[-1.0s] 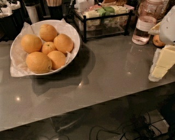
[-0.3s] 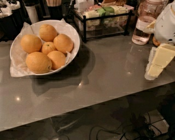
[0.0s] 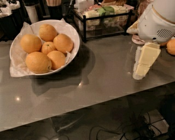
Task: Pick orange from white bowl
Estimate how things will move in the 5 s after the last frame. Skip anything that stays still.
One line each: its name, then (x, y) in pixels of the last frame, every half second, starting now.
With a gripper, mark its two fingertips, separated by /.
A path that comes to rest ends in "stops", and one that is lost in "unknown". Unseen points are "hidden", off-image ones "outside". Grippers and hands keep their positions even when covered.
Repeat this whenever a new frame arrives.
robot gripper with yellow fingers: (138, 78)/(127, 32) (119, 81)/(103, 37) (101, 85)/(83, 42) (87, 84)/(67, 40) (73, 83)/(52, 38) (63, 81)/(40, 36) (59, 78)/(37, 33) (51, 73)/(29, 29) (45, 75)/(25, 33) (42, 78)/(24, 39) (42, 77)/(27, 40)

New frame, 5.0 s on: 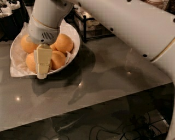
large orange: (39, 63) (39, 63) (39, 63) (39, 63) (39, 63) (39, 63) (43, 60) (51, 55) (58, 49) (56, 50) (53, 51)
robot gripper with yellow fingers: (42, 77)/(27, 40) (44, 79)/(32, 43) (45, 82)/(34, 48) (43, 81)/(34, 49) (40, 76)/(35, 52) (40, 73)/(36, 54) (45, 71)/(41, 50) (52, 68)/(48, 44) (59, 62)/(54, 36) (59, 65)/(50, 35) (59, 68)/(45, 33)

